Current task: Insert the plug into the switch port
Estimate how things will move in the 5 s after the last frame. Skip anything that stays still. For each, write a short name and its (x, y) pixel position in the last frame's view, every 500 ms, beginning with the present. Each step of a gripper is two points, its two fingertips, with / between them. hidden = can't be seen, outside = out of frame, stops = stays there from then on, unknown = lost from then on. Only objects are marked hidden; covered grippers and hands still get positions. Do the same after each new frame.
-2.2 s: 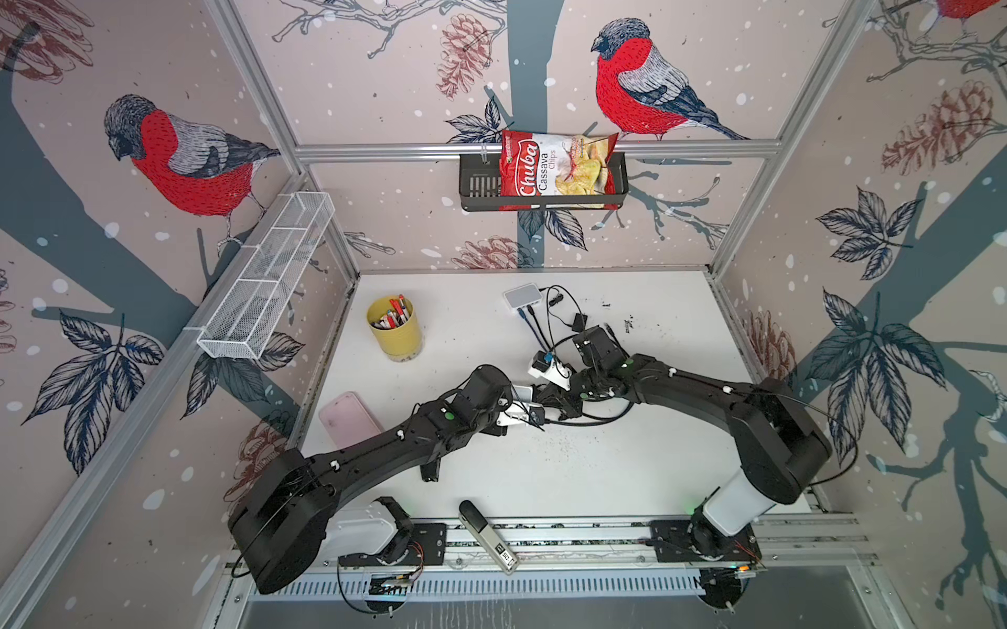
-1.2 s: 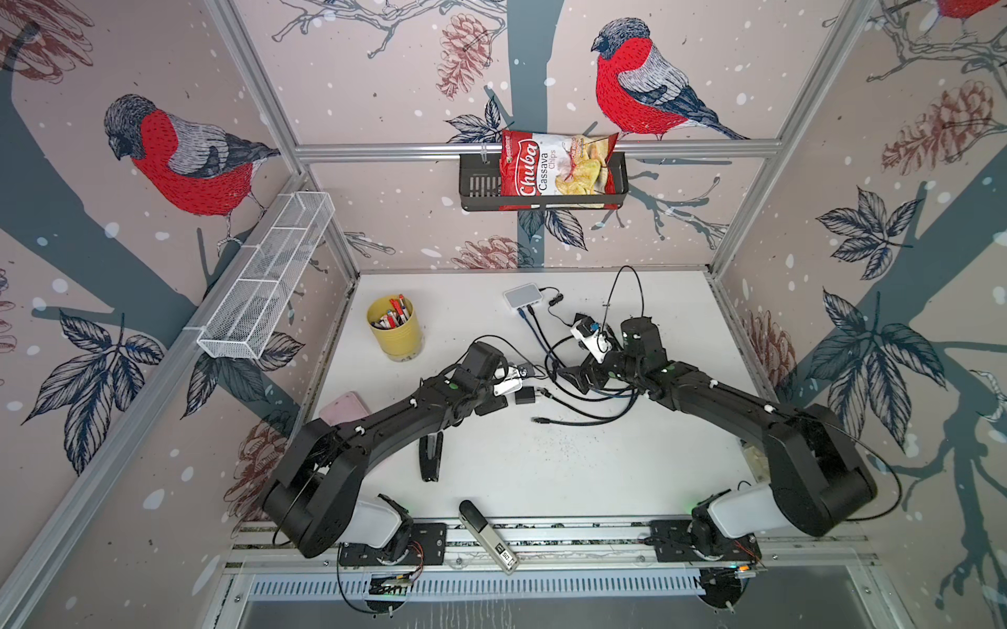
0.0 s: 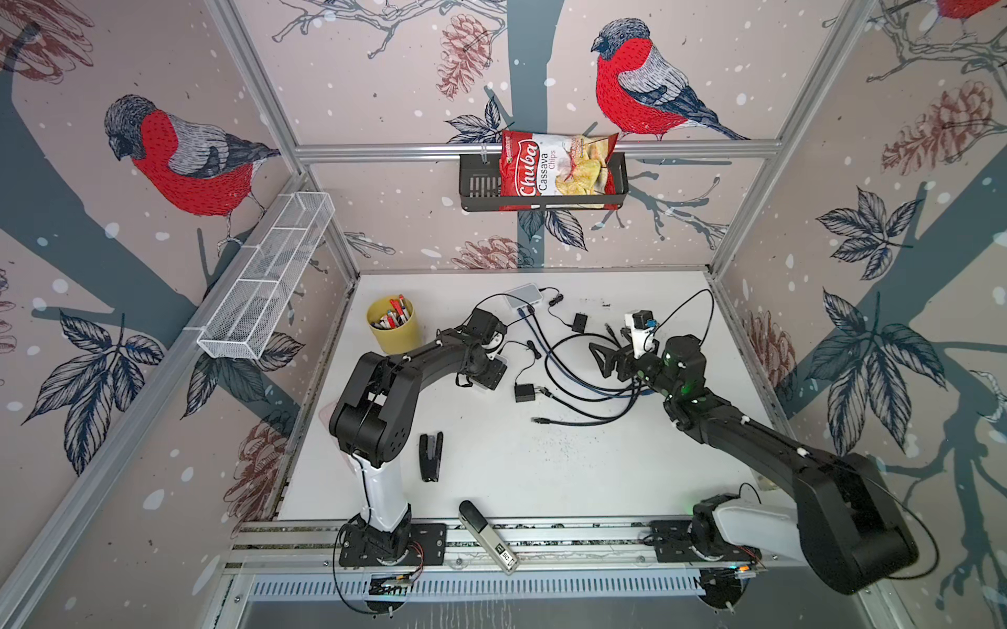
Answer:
robot's right gripper: (591, 345)/(621, 331) (571, 381)/(596, 350) (565, 370)/(589, 340) (553, 401)/(560, 382) (544, 414)/(547, 400) (544, 424)/(548, 413) (542, 424)/(545, 413) (542, 427)/(545, 417) (542, 423)/(545, 413) (540, 423)/(542, 416) (548, 428)/(549, 425)

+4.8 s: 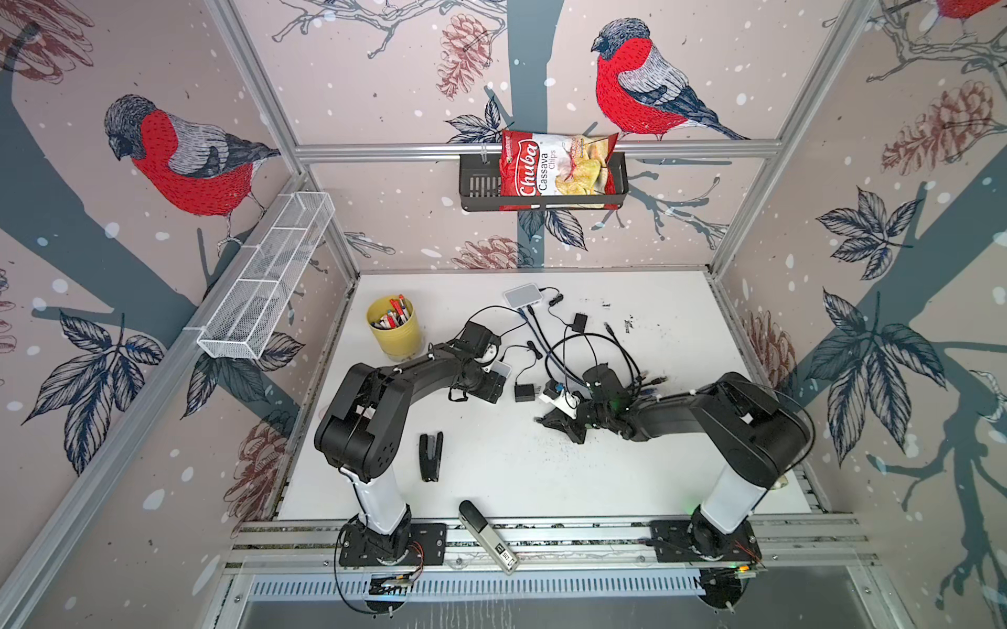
robot's left gripper: (476, 383)/(500, 393) (476, 387)/(501, 396) (484, 403)/(508, 410) (478, 409)/(511, 419) (476, 394)/(509, 401) (477, 385)/(505, 385) (485, 388)/(511, 387) stops
robot's right gripper: (545, 424)/(545, 421) (548, 420)/(550, 416) (534, 409)/(535, 405) (533, 400)/(534, 397) (534, 404)/(535, 400) (527, 406)/(529, 403) (526, 408)/(527, 405) (523, 408)/(524, 405) stops

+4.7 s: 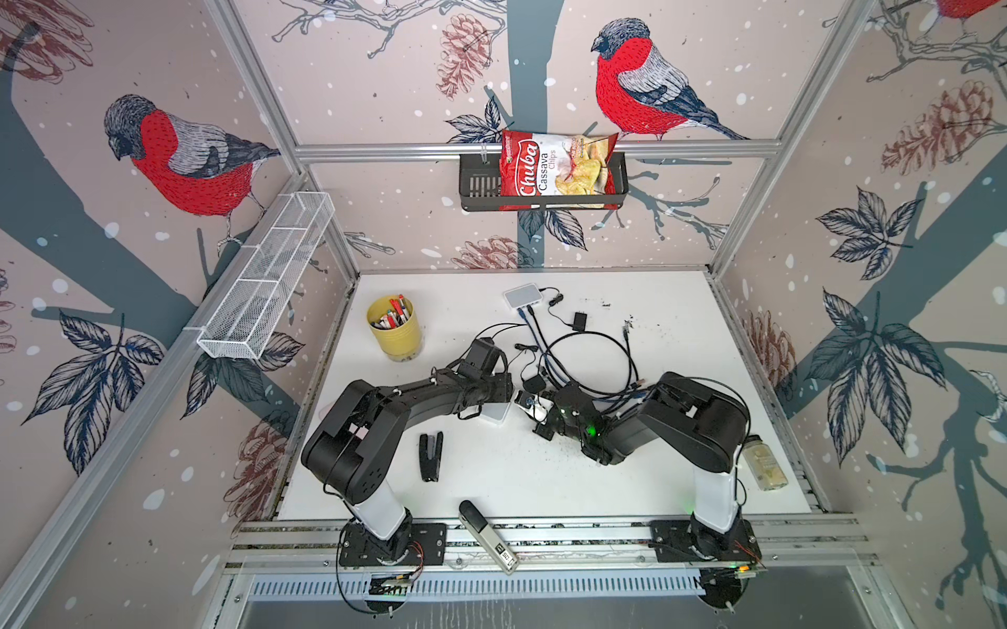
robot's left gripper: (490, 389)/(513, 389) (491, 387)/(514, 387) (494, 380)/(517, 382) (504, 383)/(527, 388) (510, 385)/(532, 393) (508, 380)/(531, 388) (496, 385)/(523, 391) (484, 385)/(517, 388) (475, 376)/(508, 376) (471, 368)/(504, 368) (476, 365)/(508, 364)
robot's right gripper: (519, 406)/(521, 403) (518, 404)/(520, 401) (517, 398)/(519, 395) (526, 404)/(528, 401) (526, 405)/(528, 402) (524, 403)/(526, 399) (516, 409)/(517, 406) (508, 409)/(510, 406) (504, 407)/(505, 402) (502, 396)/(510, 380) (536, 368)/(546, 356)

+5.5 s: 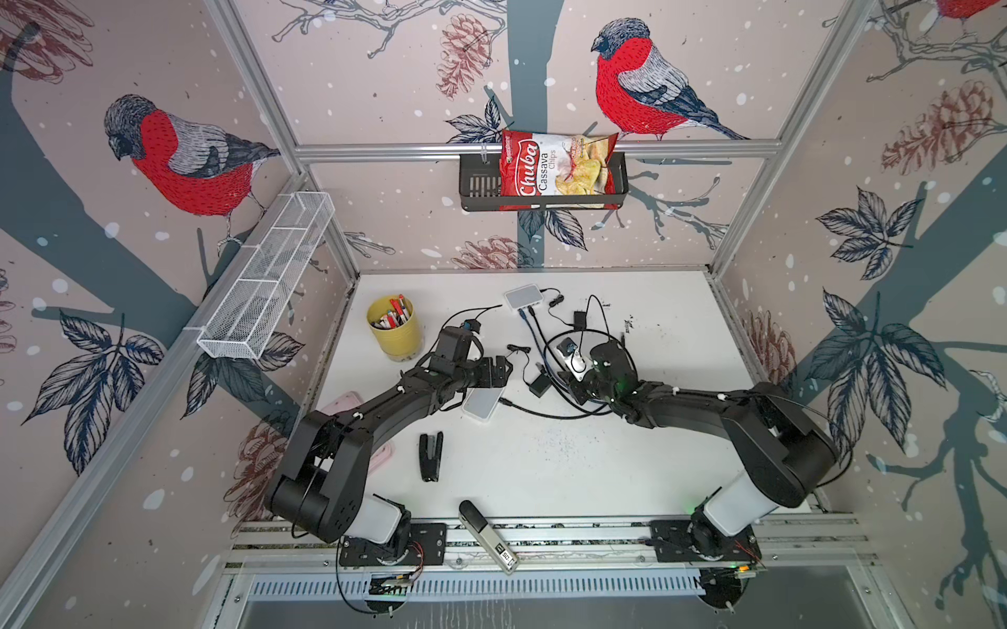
robot's left gripper: (479, 367)/(511, 367) (481, 368)/(512, 368) (483, 368)/(514, 368) (486, 364)/(516, 363) (506, 365)/(531, 365) (521, 374)/(534, 373) (530, 372)/(534, 371) (537, 376)/(539, 376) stops
robot's right gripper: (559, 374)/(567, 367) (560, 395)/(566, 389) (559, 394)/(561, 392) (566, 379)/(567, 378) (559, 404)/(560, 403) (558, 403)/(559, 401) (556, 404)/(557, 403) (554, 402)/(557, 398) (549, 397)/(555, 389) (539, 397)/(544, 389) (541, 394)/(543, 392)

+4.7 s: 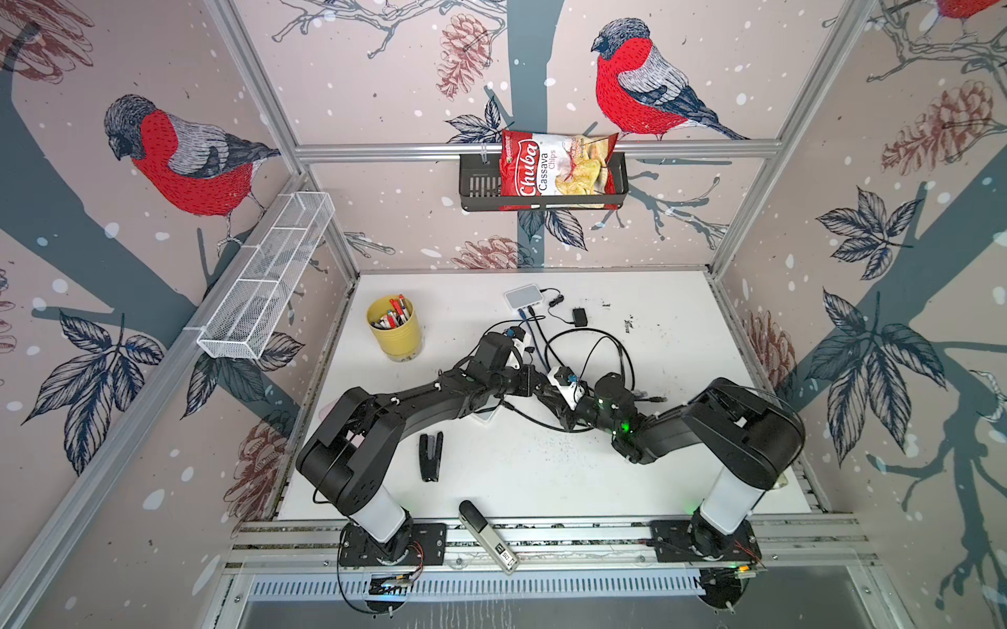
robot's left gripper: (539, 377)/(542, 378) (538, 380)/(541, 380) (501, 374)/(527, 374) (472, 381)/(499, 377) (473, 391)/(500, 386) (479, 391)/(505, 385) (478, 391)/(504, 384) (480, 390)/(507, 384) (482, 387)/(508, 381) stops
robot's right gripper: (538, 397)/(543, 390) (542, 395)/(544, 393) (531, 406)/(533, 403) (518, 421)/(519, 418) (509, 423)/(510, 420) (509, 428)/(510, 425) (507, 426)/(508, 423) (507, 423)/(509, 420) (507, 419)/(509, 416) (508, 416)/(510, 413) (511, 412)/(513, 409)

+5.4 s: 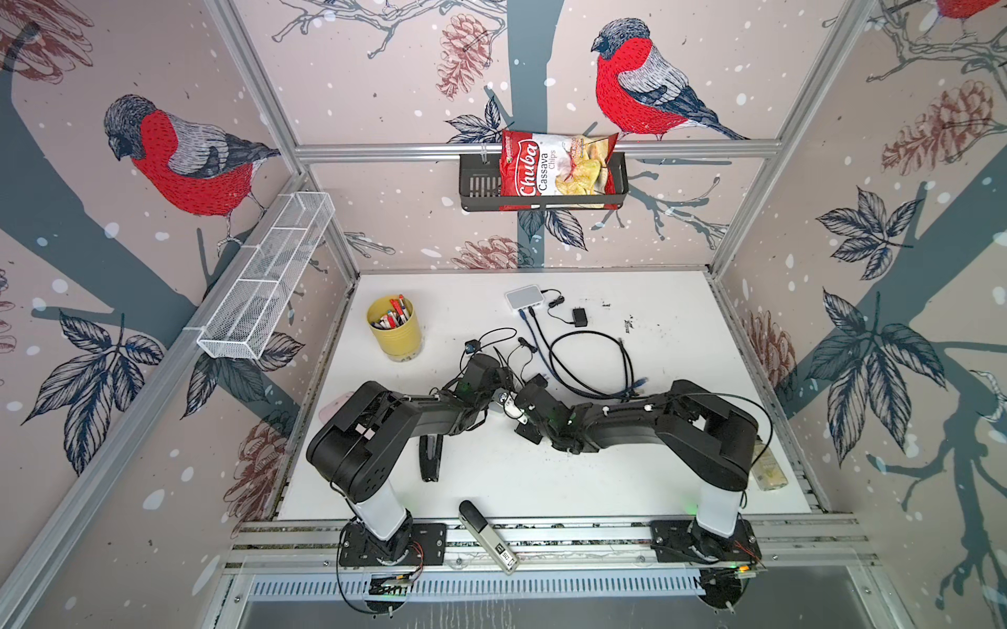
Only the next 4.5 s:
robot's left gripper: (490, 385)/(515, 378) (493, 383)/(518, 379) (496, 382)/(521, 378) (496, 381)/(522, 377) (492, 374)/(523, 369) (487, 371)/(517, 364) (446, 345)/(480, 340) (394, 363)/(431, 355) (387, 360)/(425, 355) (378, 358)/(416, 350)
robot's right gripper: (516, 410)/(517, 407) (517, 411)/(519, 407) (518, 411)/(519, 408) (518, 410)/(519, 407) (516, 402)/(518, 398) (512, 385)/(518, 376) (570, 341)/(591, 329) (644, 349)/(682, 348) (660, 352)/(700, 355) (663, 348)/(702, 353)

